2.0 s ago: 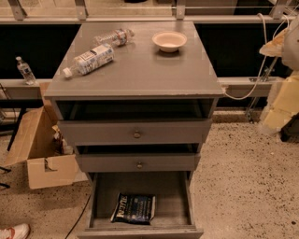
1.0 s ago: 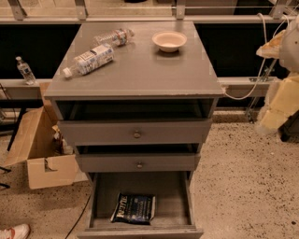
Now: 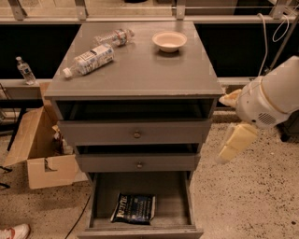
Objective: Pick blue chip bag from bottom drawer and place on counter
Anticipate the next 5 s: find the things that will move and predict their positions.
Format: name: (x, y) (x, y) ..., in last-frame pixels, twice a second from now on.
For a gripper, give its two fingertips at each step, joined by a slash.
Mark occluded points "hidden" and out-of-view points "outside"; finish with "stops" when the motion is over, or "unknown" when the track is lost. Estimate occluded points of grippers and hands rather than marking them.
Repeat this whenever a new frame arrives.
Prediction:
robot gripper: (219, 162)/(220, 100) (214, 166)/(216, 104) (204, 177)/(205, 119) (189, 191)/(192, 138) (175, 206)/(178, 158) (174, 205)/(176, 159) (170, 204)/(173, 163) (167, 206)/(171, 167) (164, 208)/(168, 170) (159, 210)/(164, 173) (155, 213)/(159, 177)

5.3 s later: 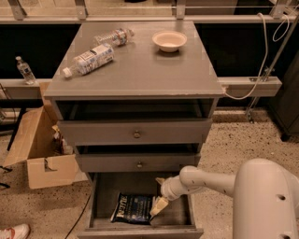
blue chip bag: (134, 209) (134, 209) (134, 209) (133, 208) (133, 206) (133, 206) (136, 201) (140, 196) (144, 194) (149, 192) (158, 184)
robot gripper: (152, 214)/(156, 179) (147, 216)/(151, 183) (143, 218)/(146, 186) (141, 218)/(145, 190) (141, 216)/(144, 192) (142, 213)/(144, 198) (146, 208)/(147, 199) (150, 202)/(151, 197) (155, 200)/(156, 195) (161, 196)/(161, 191) (172, 188)/(172, 182)

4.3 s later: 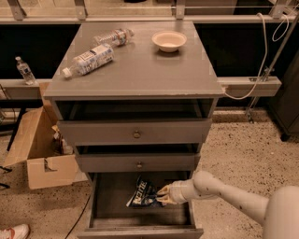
blue chip bag: (146, 194) (155, 187) (161, 181) (165, 174) (168, 164) (169, 147) (171, 129) (172, 100) (170, 70) (167, 45) (162, 38)
robot gripper: (157, 199)/(157, 194) (168, 190)/(169, 185) (175, 184)/(175, 179) (180, 178)/(180, 172) (185, 168)/(185, 162) (186, 149)/(186, 142) (187, 129)/(187, 123) (190, 103)/(190, 95) (186, 73)/(187, 66) (182, 50)/(183, 43) (178, 44)/(179, 38)

